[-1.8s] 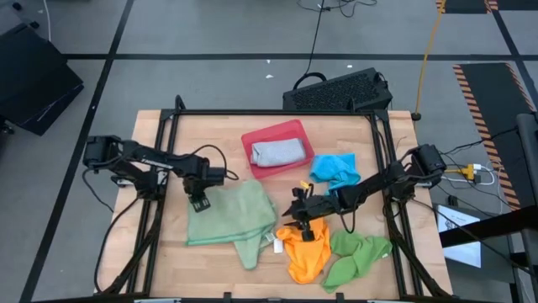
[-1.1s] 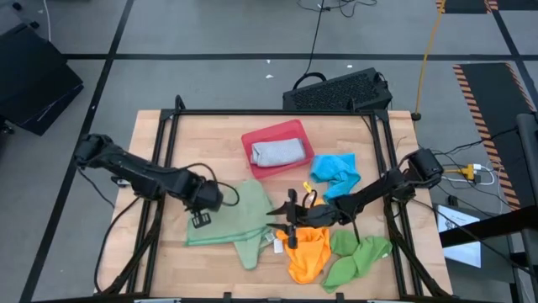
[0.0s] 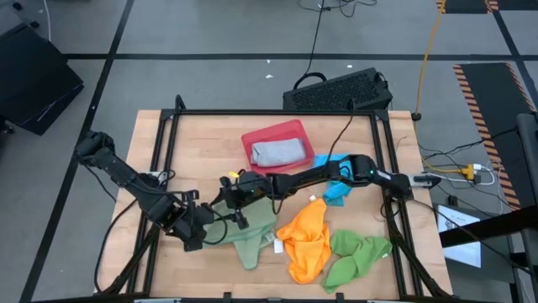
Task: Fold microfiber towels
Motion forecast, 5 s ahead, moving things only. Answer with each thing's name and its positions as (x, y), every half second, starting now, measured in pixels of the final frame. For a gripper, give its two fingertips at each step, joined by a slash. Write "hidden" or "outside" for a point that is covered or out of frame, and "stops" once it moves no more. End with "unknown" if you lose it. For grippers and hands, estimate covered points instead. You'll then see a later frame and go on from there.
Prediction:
pale green microfiber towel: (230, 215) (230, 215) (230, 215) (231, 216) (235, 217) (237, 218) (237, 218) (238, 218) (238, 219) (232, 225) (233, 229)
robot's left gripper: (205, 221)/(205, 222) (209, 220)/(209, 220) (212, 222)/(212, 222) (214, 222)/(214, 222) (208, 224)/(211, 233) (192, 239)/(197, 248) (192, 239)/(198, 248) (194, 236)/(200, 243) (196, 230)/(197, 230) (196, 225)/(196, 226) (197, 206)/(197, 206)
robot's right gripper: (215, 220)/(210, 206) (215, 218)/(212, 214) (216, 222)/(211, 213) (216, 220)/(216, 220) (214, 212)/(214, 211) (213, 207)/(213, 207) (214, 207)/(214, 207) (213, 208)/(213, 207) (214, 210)/(214, 210) (237, 225)/(237, 225) (253, 236)/(253, 235)

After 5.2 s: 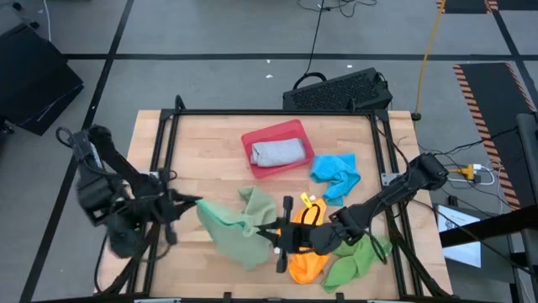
pale green microfiber towel: (235, 231) (244, 222) (251, 216) (251, 216) (251, 216) (252, 216) (253, 220) (255, 229) (256, 223) (255, 213) (253, 202)
robot's left gripper: (205, 197)/(205, 198) (219, 179)/(219, 179) (230, 188)/(230, 189) (237, 192)/(237, 193) (238, 191)/(239, 192) (239, 192)/(239, 193) (243, 199)/(243, 199) (235, 215)/(235, 216) (229, 199)/(229, 199) (228, 173)/(228, 174) (223, 159)/(223, 160)
robot's right gripper: (253, 229)/(253, 228) (260, 183)/(261, 183) (264, 200)/(264, 193) (269, 205)/(270, 191) (263, 210)/(264, 197) (264, 205)/(264, 203) (269, 190)/(269, 190) (292, 201)/(292, 200) (283, 193)/(283, 193) (276, 165)/(276, 165) (274, 157)/(274, 157)

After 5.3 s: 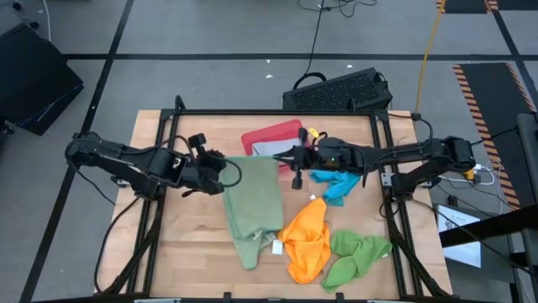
robot's left gripper: (221, 156)/(222, 156) (220, 151)/(220, 151) (219, 156)/(219, 156) (226, 196)/(226, 197) (228, 208)/(228, 209) (227, 205)/(227, 205) (217, 157)/(218, 158) (222, 186)/(223, 187) (225, 204)/(225, 205) (230, 213)/(230, 214) (232, 221)/(231, 229)
robot's right gripper: (275, 155)/(275, 155) (273, 160)/(273, 160) (271, 163)/(271, 163) (274, 188)/(274, 188) (275, 201)/(275, 201) (267, 197)/(267, 197) (263, 152)/(263, 152) (267, 174)/(267, 174) (269, 194)/(269, 193) (271, 202)/(271, 201) (279, 219)/(276, 211)

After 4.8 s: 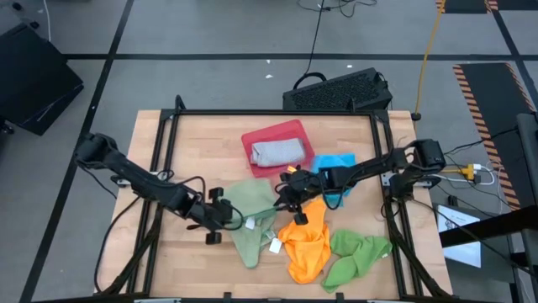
pale green microfiber towel: (248, 198) (247, 200) (247, 200) (247, 200) (246, 198) (245, 198) (245, 197) (245, 196) (246, 197) (252, 191) (265, 157)
robot's left gripper: (232, 217)/(232, 222) (233, 225)/(232, 235) (238, 227)/(239, 241) (239, 212)/(243, 228) (237, 211)/(238, 218) (236, 212)/(236, 213) (236, 206)/(236, 207) (236, 203)/(236, 204) (234, 201)/(234, 202) (237, 193)/(237, 193) (251, 148)/(251, 149)
robot's right gripper: (275, 211)/(274, 207) (281, 223)/(279, 214) (281, 223)/(280, 214) (280, 218)/(280, 208) (279, 213)/(279, 204) (273, 217)/(275, 202) (267, 213)/(265, 199) (267, 209)/(263, 198) (265, 205)/(264, 203) (268, 185)/(268, 185) (282, 140)/(282, 140)

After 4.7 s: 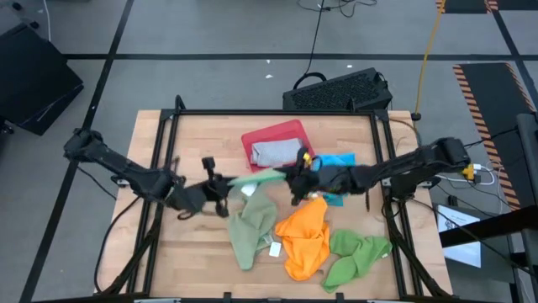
pale green microfiber towel: (256, 185) (271, 139) (274, 129) (278, 138) (280, 145) stops
robot's left gripper: (241, 176)/(242, 177) (255, 131)/(255, 132) (260, 121)/(261, 122) (263, 132)/(264, 132) (268, 148)/(268, 150) (268, 158)/(269, 159) (266, 158)/(267, 159) (265, 154)/(266, 156) (260, 146)/(263, 150) (259, 142)/(263, 149) (268, 146)/(269, 150)
robot's right gripper: (273, 168)/(273, 168) (287, 125)/(287, 124) (289, 118)/(289, 118) (291, 127)/(291, 127) (296, 141)/(296, 141) (298, 151)/(298, 151) (301, 155)/(301, 154) (296, 152)/(296, 151) (294, 145)/(295, 139) (293, 139)/(294, 130) (287, 138)/(288, 130)

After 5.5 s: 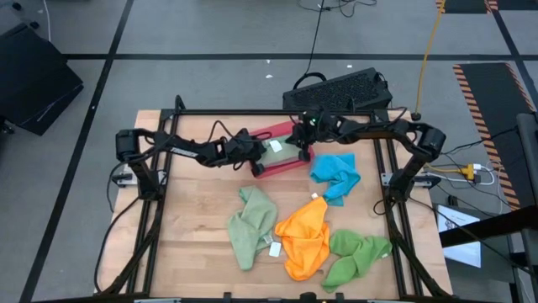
robot's left gripper: (265, 149)/(266, 150) (263, 150)/(264, 150) (270, 151)/(270, 151) (266, 155)/(266, 156) (267, 143)/(268, 143) (260, 146)/(260, 147) (258, 144)/(258, 144) (260, 194)/(260, 195) (268, 220)/(271, 230) (286, 231)/(289, 245) (279, 225)/(284, 239)
robot's right gripper: (285, 142)/(285, 141) (288, 145)/(288, 145) (284, 143)/(284, 143) (285, 148)/(285, 148) (281, 138)/(281, 138) (283, 140)/(283, 140) (286, 146)/(286, 146) (310, 194)/(310, 194) (314, 212)/(314, 212) (319, 228)/(319, 228) (318, 225)/(318, 225)

